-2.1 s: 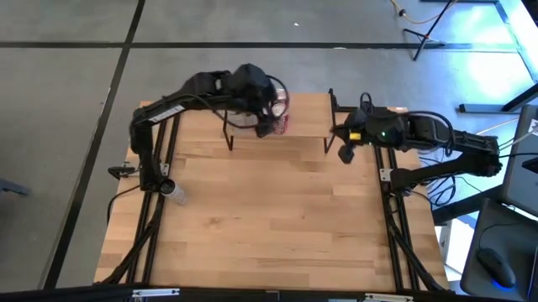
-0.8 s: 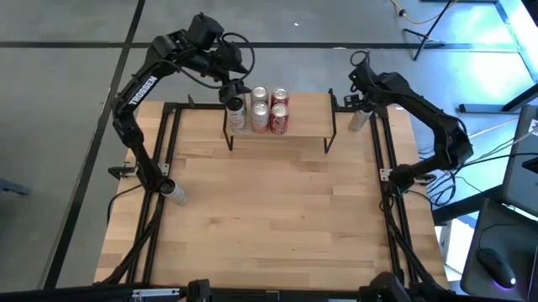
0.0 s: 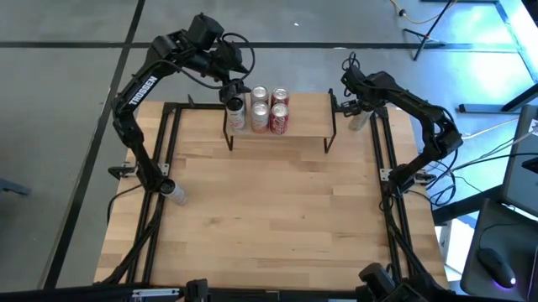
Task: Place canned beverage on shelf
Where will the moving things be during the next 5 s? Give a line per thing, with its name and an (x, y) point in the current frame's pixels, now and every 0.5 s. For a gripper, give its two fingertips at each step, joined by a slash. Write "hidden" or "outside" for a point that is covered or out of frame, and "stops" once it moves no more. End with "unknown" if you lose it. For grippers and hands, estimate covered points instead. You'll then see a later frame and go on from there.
robot's right gripper: (359, 111)/(372, 107) (361, 112)/(367, 109) (363, 112)/(368, 109) (357, 117)/(371, 112) (354, 117)/(368, 112) (358, 103)/(374, 98) (357, 101)/(378, 97) (359, 102)/(377, 99) (358, 111)/(376, 107) (357, 116)/(372, 112) (360, 119)/(371, 116)

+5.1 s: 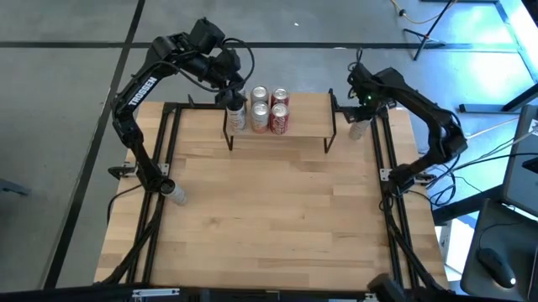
slim silver can with black lid: (361, 126) (351, 135) (335, 153) (326, 161) (319, 167) (311, 172) stops
robot's left gripper: (245, 84)/(247, 100) (245, 95)/(250, 110) (246, 109)/(254, 126) (243, 143)/(252, 162) (242, 179)/(251, 197) (246, 183)/(253, 202) stops
robot's right gripper: (360, 120)/(371, 116) (352, 132)/(363, 125) (341, 152)/(348, 142) (320, 168)/(325, 157) (315, 174)/(320, 162) (312, 174)/(317, 162) (311, 174)/(316, 163) (308, 175)/(312, 163) (306, 181)/(311, 163) (313, 174)/(318, 155) (325, 183)/(329, 167)

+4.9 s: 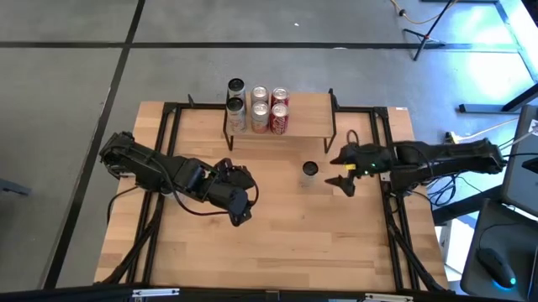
slim silver can with black lid: (309, 174) (309, 174) (309, 174) (308, 174) (310, 158) (315, 112) (301, 105) stops
robot's left gripper: (246, 182)/(254, 201) (248, 185)/(256, 204) (249, 186)/(257, 204) (249, 185)/(257, 203) (249, 185)/(257, 203) (249, 182)/(258, 200) (250, 179)/(259, 198) (250, 178)/(259, 196) (230, 165)/(241, 182) (201, 169)/(216, 180) (177, 178)/(189, 190)
robot's right gripper: (325, 180)/(331, 163) (321, 185)/(325, 168) (309, 184)/(313, 166) (304, 184)/(307, 170) (304, 174)/(306, 164) (313, 117)/(318, 108) (299, 107)/(304, 100) (298, 108)/(308, 95) (329, 108)/(341, 93) (330, 143)/(335, 129) (322, 154)/(325, 139)

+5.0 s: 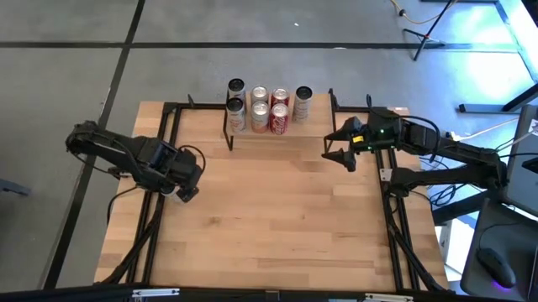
slim silver can with black lid: (173, 192) (173, 192) (173, 192) (173, 192) (234, 193) (260, 195) (278, 195) (279, 190) (279, 198) (275, 203) (273, 204)
robot's left gripper: (177, 178)/(189, 190) (175, 177)/(182, 193) (164, 185)/(169, 202) (168, 186)/(171, 198) (205, 183)/(209, 196) (249, 184)/(252, 199) (264, 180)/(267, 195) (274, 175)/(278, 189) (277, 181)/(279, 195) (275, 193)/(271, 207) (275, 196)/(272, 209)
robot's right gripper: (322, 154)/(325, 139) (317, 155)/(321, 141) (311, 158)/(315, 145) (311, 158)/(315, 145) (317, 184)/(315, 168) (303, 187)/(303, 185) (290, 192)/(290, 192) (288, 189)/(288, 189) (320, 190)/(320, 190) stops

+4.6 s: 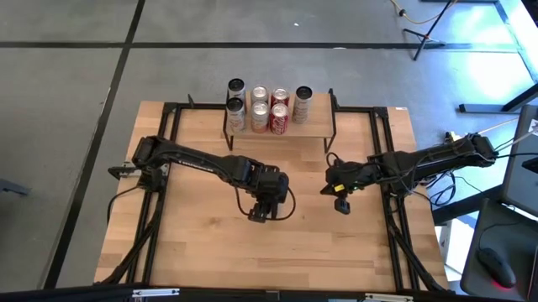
slim silver can with black lid: (274, 204) (273, 204) (273, 204) (273, 204) (273, 203) (272, 200) (281, 176) (292, 146) (303, 116) stops
robot's left gripper: (276, 194)/(272, 208) (275, 196)/(271, 209) (280, 192)/(274, 212) (253, 184)/(253, 206) (230, 192)/(233, 213) (230, 193)/(232, 214) (230, 185)/(232, 206) (230, 174)/(234, 195) stops
robot's right gripper: (321, 193)/(321, 193) (318, 192)/(318, 192) (316, 190)/(316, 187) (294, 193)/(298, 177) (277, 214)/(282, 196) (265, 204)/(272, 190) (278, 175)/(285, 165) (297, 124)/(306, 117) (295, 116)/(304, 110) (291, 119)/(306, 108) (311, 135)/(315, 122)

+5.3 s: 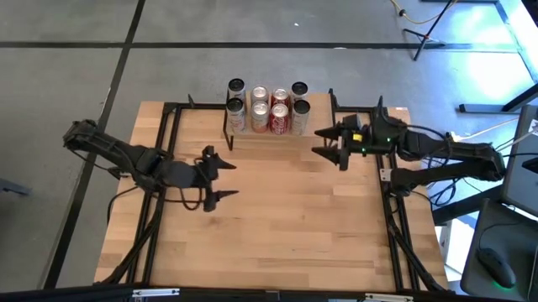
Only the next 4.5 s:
robot's left gripper: (237, 168)/(239, 190) (224, 164)/(224, 185) (226, 158)/(228, 179) (229, 168)/(229, 187) (217, 169)/(214, 188) (212, 167)/(209, 186) stops
robot's right gripper: (312, 147)/(315, 133) (313, 161)/(314, 157) (328, 162)/(328, 161) (331, 173)/(331, 172) (336, 184)/(336, 183) (339, 177)/(339, 177) stops

